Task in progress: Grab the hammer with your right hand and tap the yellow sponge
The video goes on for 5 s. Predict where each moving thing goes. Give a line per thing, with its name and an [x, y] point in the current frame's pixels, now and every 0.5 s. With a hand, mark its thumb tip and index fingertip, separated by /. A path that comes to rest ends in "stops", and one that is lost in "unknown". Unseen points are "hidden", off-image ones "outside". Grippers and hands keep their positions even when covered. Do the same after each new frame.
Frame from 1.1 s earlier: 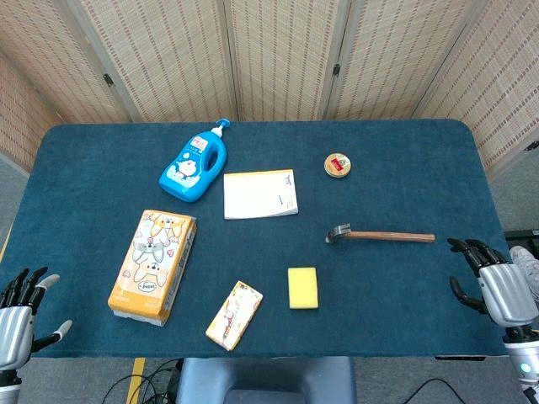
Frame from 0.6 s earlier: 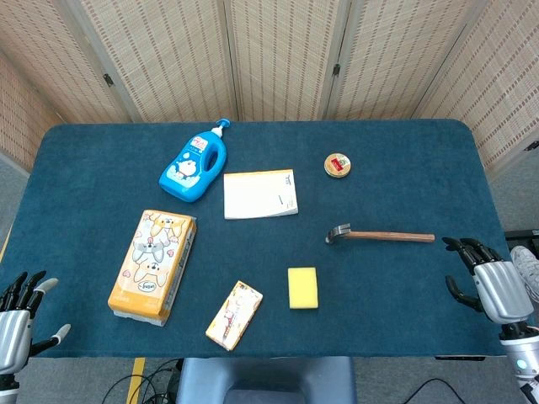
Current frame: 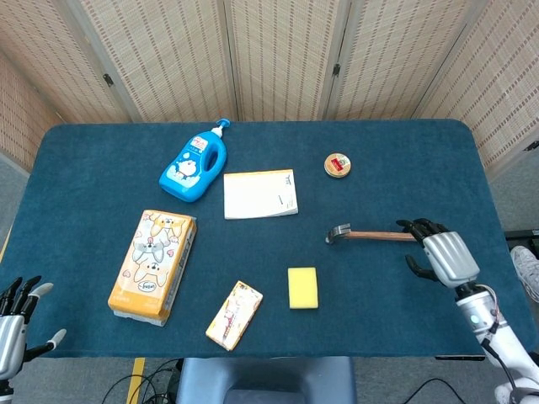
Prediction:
wooden-handled claw hammer: [378, 235] [378, 235] [378, 235] [378, 235] [378, 235] [378, 235] [379, 234] [383, 232] [390, 236] [369, 254] [359, 266]
left robot hand: [64, 331]/[40, 277] [59, 333]/[34, 279] [60, 333]/[35, 279] [60, 333]/[35, 280] [57, 334]/[32, 281] [55, 335]/[30, 283] [54, 336]/[28, 284] [54, 338]/[28, 285] [54, 339]/[28, 286] [51, 341]/[24, 287] [49, 342]/[21, 289]
right robot hand: [408, 257]/[397, 222] [379, 245]/[368, 215] [368, 244]/[359, 218] [363, 243]/[356, 223] [359, 242]/[352, 227] [357, 241]/[351, 229] [358, 240]/[352, 228] [360, 238]/[354, 228] [360, 243]/[353, 234] [341, 262]/[332, 254] [332, 277]/[323, 268]

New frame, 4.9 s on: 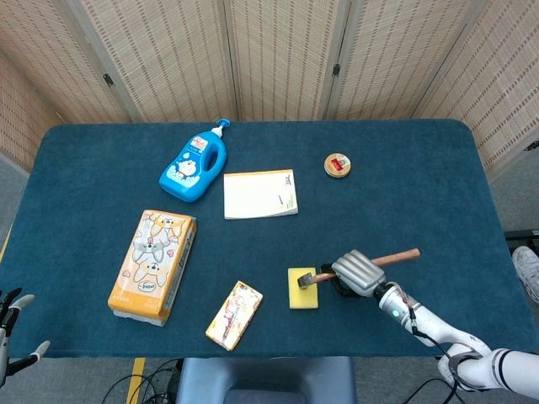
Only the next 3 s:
wooden-handled claw hammer: [358, 268] [364, 260] [359, 269] [371, 248] [374, 242] [370, 248] [371, 259]
left robot hand: [48, 343]/[21, 290] [51, 342]/[23, 289] [49, 343]/[22, 290] [52, 341]/[26, 287] [55, 340]/[29, 286] [57, 337]/[32, 284] [69, 327]/[46, 274]
right robot hand: [331, 279]/[322, 270] [336, 269]/[327, 261] [332, 279]/[323, 270] [344, 255]/[336, 246] [344, 246]/[338, 232] [365, 242]/[355, 199] [432, 266]/[428, 220]

